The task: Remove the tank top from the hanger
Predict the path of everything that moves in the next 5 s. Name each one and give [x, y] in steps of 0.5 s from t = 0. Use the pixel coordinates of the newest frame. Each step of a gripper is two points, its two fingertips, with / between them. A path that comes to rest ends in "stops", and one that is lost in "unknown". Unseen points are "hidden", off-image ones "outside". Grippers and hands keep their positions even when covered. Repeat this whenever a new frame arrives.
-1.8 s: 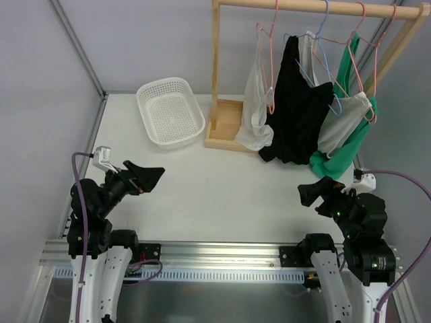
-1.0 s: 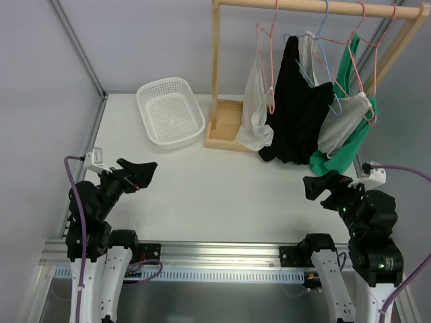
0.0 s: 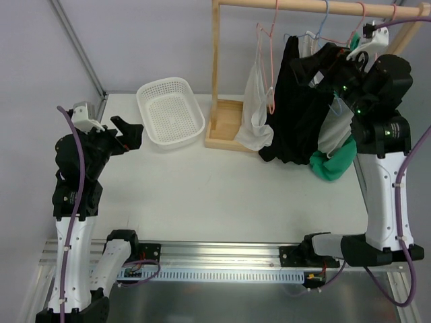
white tank top: [255, 111] [255, 111] [255, 111] [255, 107] [255, 106] [255, 103] [255, 100] [254, 101] [254, 107] [255, 111] [255, 120]
pink wire hanger: [267, 59] [267, 59] [267, 59] [267, 57] [265, 54] [266, 51] [269, 53] [272, 62] [274, 68] [276, 69] [276, 73]
robot's left gripper: [117, 129]/[141, 124] [124, 127]/[147, 122] [124, 115]/[147, 110] [124, 111]/[148, 107] [126, 108]/[150, 104] [150, 90]/[175, 96] [190, 78]/[211, 96] [238, 96]/[250, 125] [256, 108]/[265, 128] [269, 117]/[271, 122] [276, 126]/[276, 126]
robot's right gripper: [292, 61]/[316, 64] [266, 44]/[289, 45] [262, 33]/[278, 33] [264, 33]/[267, 33] [267, 28]/[267, 28] [268, 24]/[268, 24] [277, 15]/[277, 15] [276, 33]/[276, 33] [278, 37]/[278, 37] [281, 38]/[281, 38] [282, 42]/[282, 42]

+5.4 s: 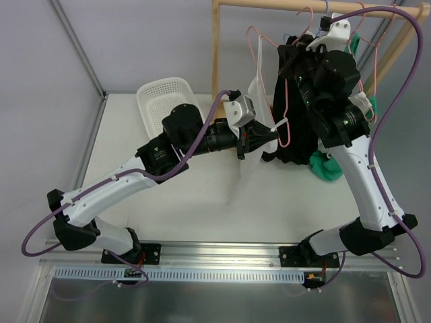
white tank top: [256, 129] [263, 138] [262, 124] [263, 123] [264, 141] [244, 131] [219, 116] [185, 81] [172, 70] [179, 92] [180, 109]
pink wire hanger: [276, 77] [277, 78] [301, 84] [317, 93] [323, 105] [323, 123] [320, 150] [317, 162] [303, 136] [283, 98] [266, 67]
robot's left gripper: [280, 134]/[280, 135] [295, 155]/[295, 155] [266, 167]/[266, 167] [248, 120]/[263, 138] [265, 106]/[284, 127] [267, 97]/[268, 98] [232, 73]/[233, 73] [181, 33]/[181, 33] [168, 12]/[168, 12] [174, 52]/[174, 52] [163, 87]/[164, 87]
robot's right gripper: [282, 46]/[282, 46] [283, 46]/[283, 46] [300, 48]/[300, 48] [338, 65]/[338, 65] [337, 76]/[337, 76] [338, 87]/[338, 87] [317, 119]/[317, 119] [318, 135]/[318, 135] [301, 106]/[301, 106] [278, 71]/[278, 71] [261, 34]/[261, 34]

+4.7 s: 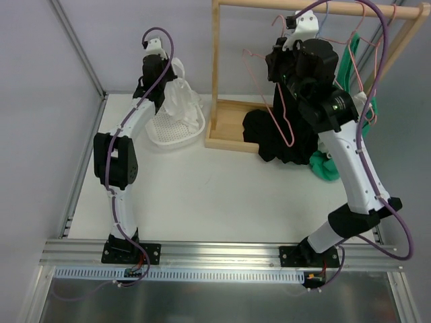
white tank top: [181, 99] [179, 115] stops
pink wire hanger: [275, 83] [261, 58] [254, 49] [250, 46] [250, 52] stops
robot's left gripper: [170, 65]/[170, 65] [160, 106]/[164, 105] [145, 107]/[166, 98] [154, 103]/[179, 97] [153, 104]/[179, 100] [151, 102]/[177, 98] [163, 98]/[190, 100] [166, 97]/[193, 102] [166, 97]/[194, 102] [167, 93]/[195, 99] [169, 89]/[197, 97]
robot's right gripper: [269, 57]/[269, 57] [260, 27]/[260, 27] [255, 21]/[256, 21] [254, 20]/[254, 20] [250, 23]/[252, 23] [248, 23]/[261, 25] [297, 20]/[319, 21] [315, 36]/[334, 39] [310, 36]/[322, 38] [311, 36]/[315, 37] [310, 35]/[310, 35]

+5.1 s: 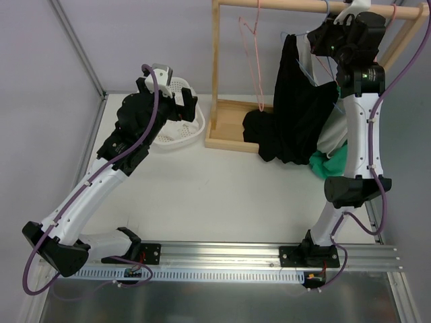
black tank top: [291, 114] [291, 114] [291, 114] [293, 114] [293, 114] [293, 114] [286, 114] [286, 114] [288, 114] [291, 123] [292, 129]
blue wire hanger: [317, 61] [317, 61] [317, 62] [320, 61] [320, 61] [321, 61] [310, 61] [312, 62] [316, 67] [326, 93] [331, 112]
robot's left gripper: [169, 89]/[197, 97] [170, 87]/[198, 94] [171, 86]/[199, 94] [171, 86]/[199, 94] [174, 87]/[202, 95] [180, 84]/[207, 93] [180, 81]/[207, 90] [181, 79]/[208, 88] [181, 77]/[209, 88] [243, 92]/[262, 122] [300, 149]/[306, 190]
robot's right gripper: [310, 35]/[310, 35] [309, 31]/[309, 31] [306, 26]/[320, 27] [323, 26]/[336, 29] [325, 25]/[336, 28] [322, 30]/[327, 31] [319, 30]/[319, 30] [322, 27]/[322, 27] [330, 25]/[330, 25] [345, 61]/[345, 61] [352, 78]/[352, 78]

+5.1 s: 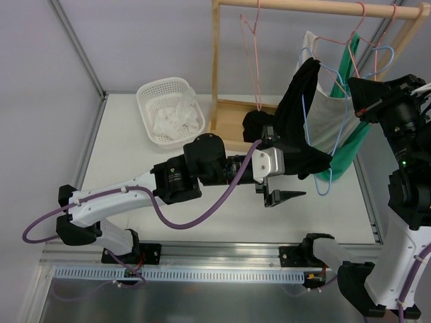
black tank top: [292, 129] [292, 128] [294, 127] [302, 139] [295, 151] [291, 149] [288, 154] [283, 161] [271, 156] [247, 141] [204, 132]
blue wire hanger: [331, 114] [333, 113] [335, 113] [335, 111] [340, 109] [348, 135] [354, 165] [353, 173] [349, 183] [340, 204] [336, 198]
robot's left gripper: [301, 149]/[306, 191] [307, 153]/[311, 166] [311, 158]/[311, 159] [323, 161]/[323, 161] [319, 203]/[319, 204] [294, 160]/[294, 160] [288, 133]/[302, 155] [298, 130]/[311, 152] [290, 123]/[290, 123] [257, 91]/[257, 92] [182, 67]/[183, 68]
robot's right gripper: [353, 78]/[353, 78] [356, 78]/[356, 78] [359, 75]/[359, 75] [355, 77]/[355, 77] [359, 64]/[359, 64] [375, 93]/[375, 93] [384, 117]/[384, 117] [388, 122]/[388, 122] [380, 131]/[380, 131] [361, 167]/[361, 167] [354, 163]/[354, 163]

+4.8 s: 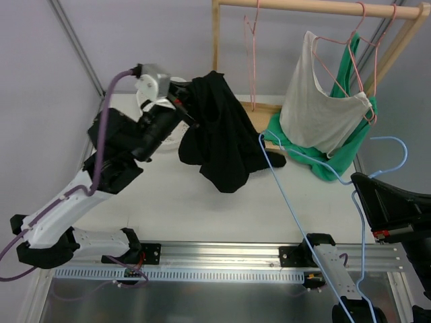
black tank top: [222, 135] [169, 126] [151, 92] [161, 80] [165, 100] [169, 113] [170, 118] stops
blue wire hanger: [337, 215] [333, 165] [326, 118] [310, 89] [295, 68] [288, 58] [284, 53] [279, 51] [266, 51] [260, 49] [264, 48]
robot's left gripper: [213, 79]/[213, 79] [144, 26]/[145, 26] outside outside [160, 52]/[160, 52] [165, 93]/[165, 93] [165, 107]/[169, 105] [153, 102]/[172, 93] [152, 82]/[175, 74] [151, 78]/[177, 74] [165, 69]/[192, 70]
robot's right gripper: [358, 171]/[358, 171] [350, 125]/[350, 125] [338, 76]/[338, 76] [317, 52]/[317, 52] [301, 37]/[301, 37] [288, 32]/[288, 32] [290, 20]/[290, 20] [284, 21]/[284, 21] [268, 23]/[268, 23] [260, 24]/[265, 24] [297, 29]/[312, 31]

